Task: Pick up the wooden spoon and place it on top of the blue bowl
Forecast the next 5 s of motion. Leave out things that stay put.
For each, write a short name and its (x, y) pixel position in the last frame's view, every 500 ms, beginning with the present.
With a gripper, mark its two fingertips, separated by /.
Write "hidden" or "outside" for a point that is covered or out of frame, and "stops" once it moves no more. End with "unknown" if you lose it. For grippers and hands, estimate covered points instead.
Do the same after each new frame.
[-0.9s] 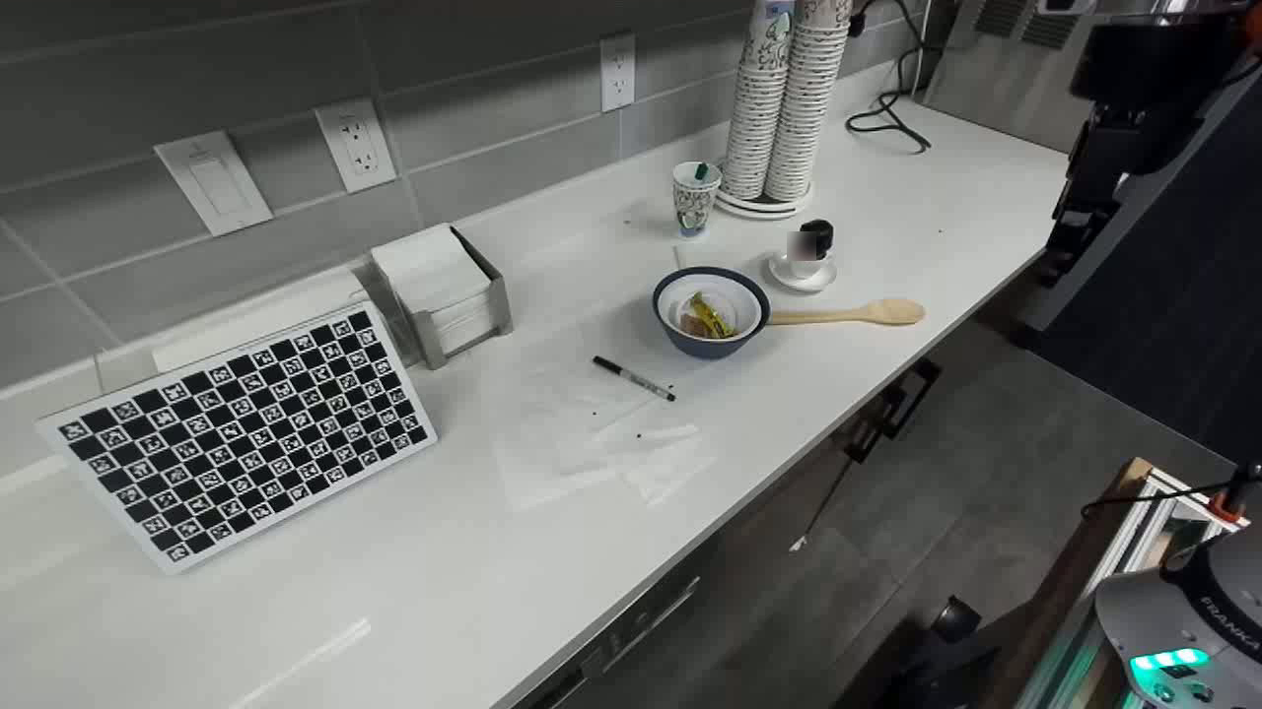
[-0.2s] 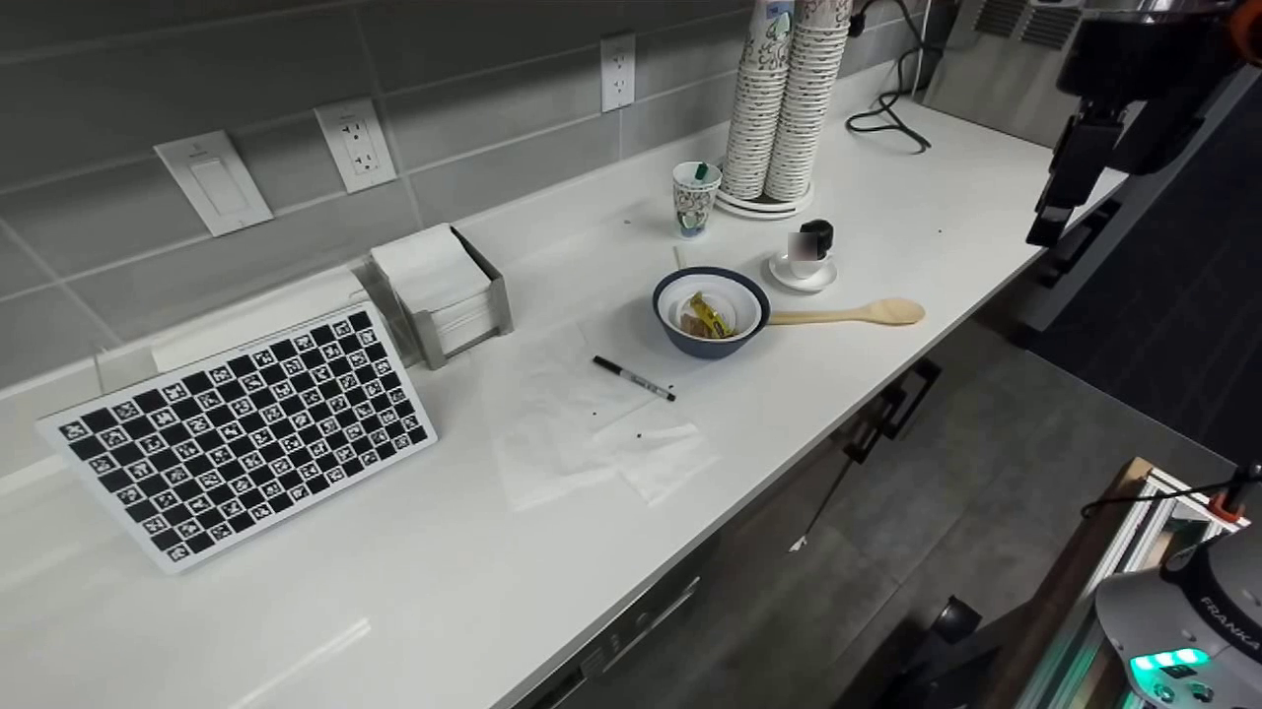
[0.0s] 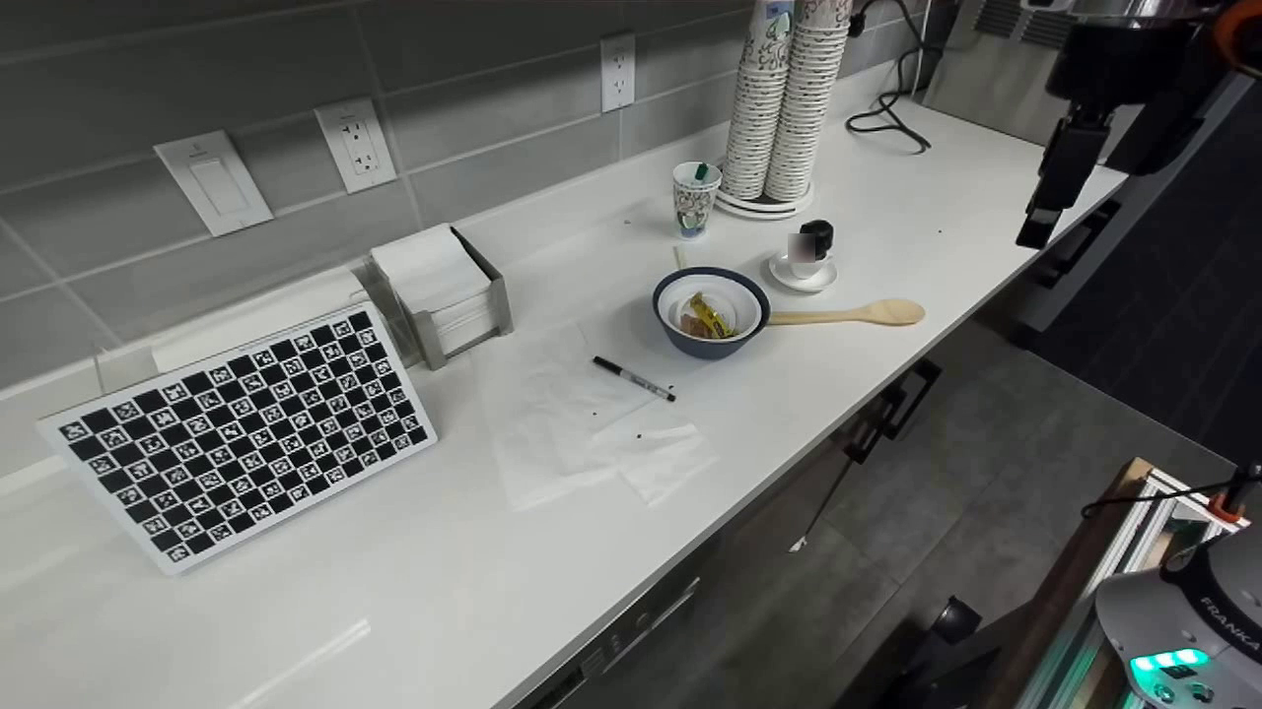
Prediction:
gripper: (1039, 212)/(1029, 242) (1036, 212)/(1026, 242) (919, 188)/(911, 223) (889, 235)/(892, 276) (870, 237)/(872, 278) (828, 289)/(830, 328) (817, 299)/(818, 335) (806, 306)/(812, 341) (807, 315)/(812, 330) (827, 322)/(830, 328) (850, 299)/(850, 299)

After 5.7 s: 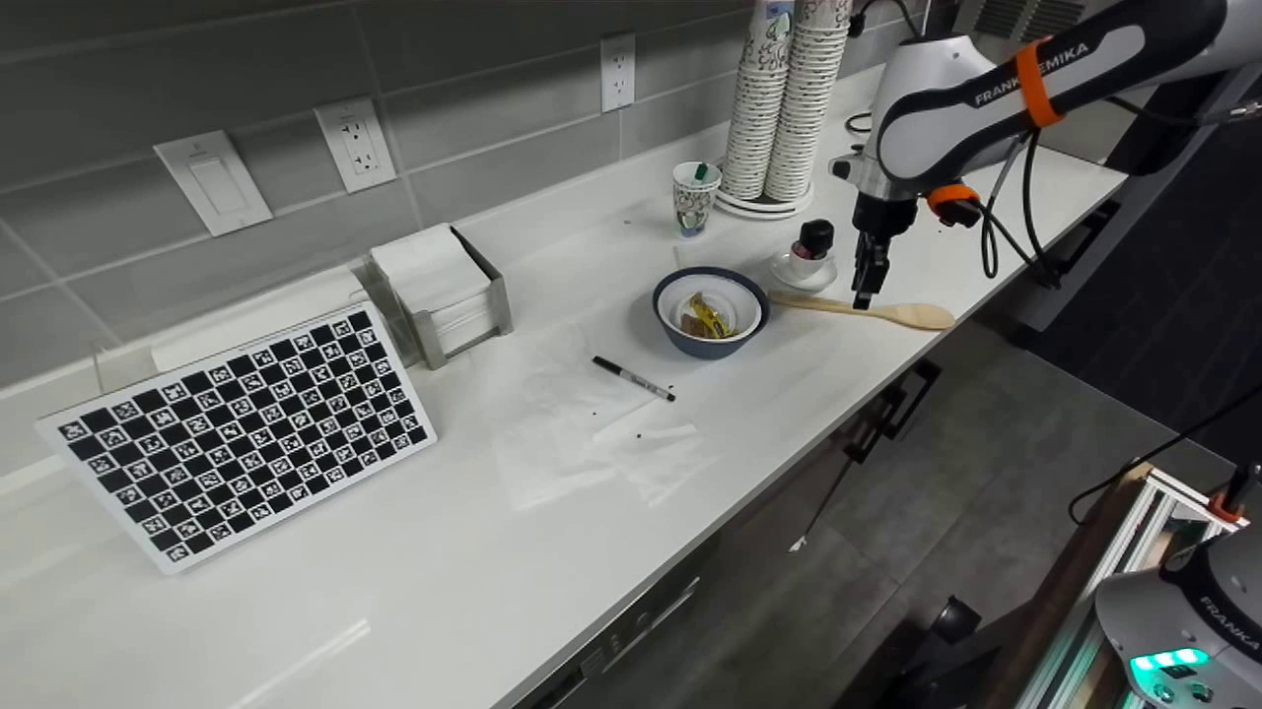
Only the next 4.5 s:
wooden spoon: (864, 309) (864, 306) (865, 302) (866, 299) (867, 297) (851, 282) (816, 254) (778, 245) (734, 275) (715, 290)
gripper: (860, 290)/(861, 307) (845, 281)/(846, 312) (840, 303)/(840, 326) (845, 301)/(845, 310) (850, 307)/(850, 307) (847, 290)/(847, 290) (816, 261)/(816, 261) (769, 241)/(769, 241) (728, 284)/(728, 284) (696, 299)/(697, 300)

